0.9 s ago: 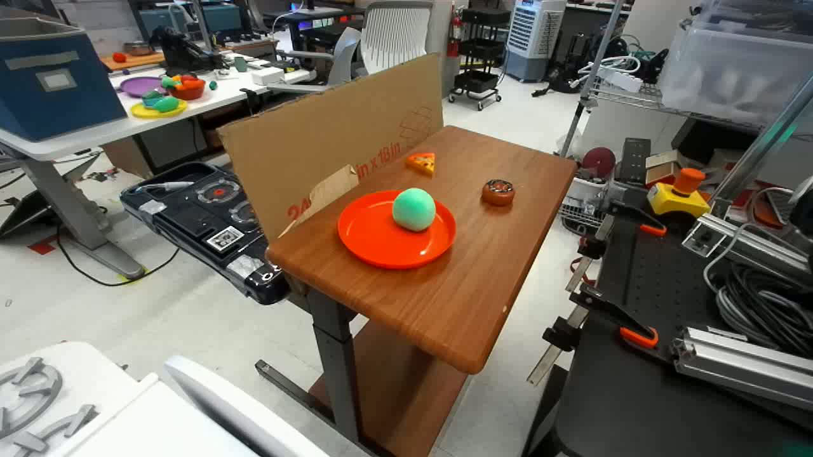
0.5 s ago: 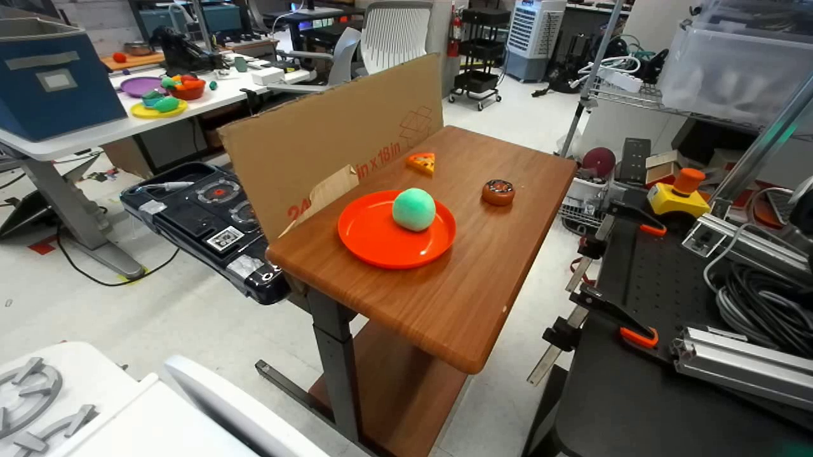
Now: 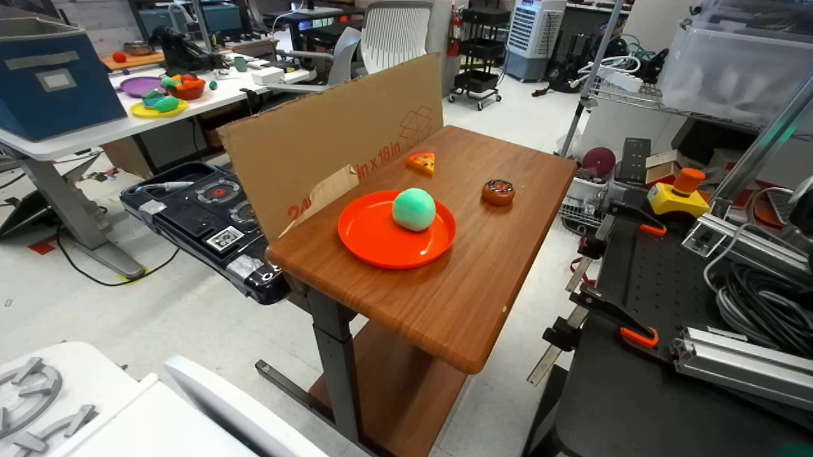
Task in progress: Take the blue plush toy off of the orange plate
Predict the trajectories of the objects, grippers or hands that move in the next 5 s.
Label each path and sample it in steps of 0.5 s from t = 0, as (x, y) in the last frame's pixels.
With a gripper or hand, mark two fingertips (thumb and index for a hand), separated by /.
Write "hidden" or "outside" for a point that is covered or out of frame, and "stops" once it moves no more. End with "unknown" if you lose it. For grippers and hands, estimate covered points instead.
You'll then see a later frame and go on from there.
teal plush ball: (413, 209) (413, 209) (413, 209) (413, 209) (413, 209) (413, 209) (417, 209) (421, 195) (423, 174) (433, 144) (472, 82)
human hand: outside outside outside outside (777, 207)/(785, 216) (775, 213)/(771, 222) outside outside outside (781, 155)/(770, 165) (757, 182)/(746, 195)
gripper: outside outside (542, 43)/(497, 57) (502, 110)/(459, 133) (483, 144)/(441, 171) (458, 156)/(413, 183) (442, 172)/(398, 196) (443, 195)/(402, 219) (431, 202)/(412, 213) (437, 140)/(425, 145) (480, 78)/(469, 80)

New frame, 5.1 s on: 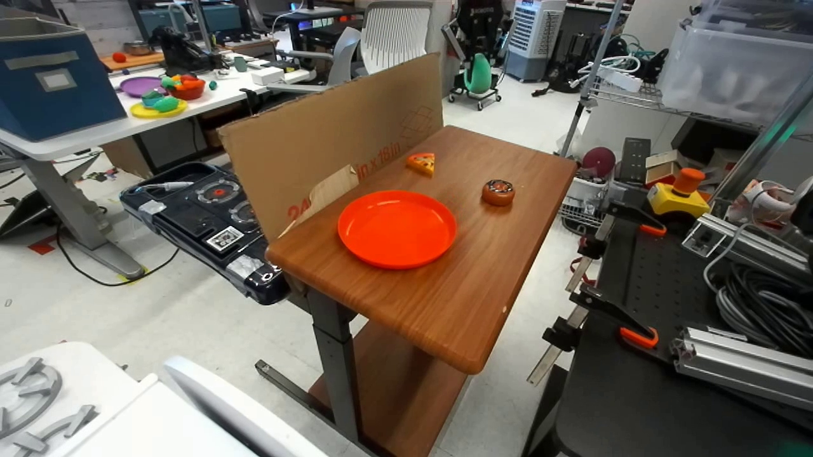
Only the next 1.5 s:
teal plush ball: (478, 74) (476, 113) (476, 133) (473, 136)
human hand: (753, 185)/(743, 199) (760, 210)/(755, 222) (758, 207)/(750, 217) outside
gripper: (483, 79)/(472, 81) (482, 119)/(472, 121) (486, 134)/(470, 138) (489, 120)/(453, 129)

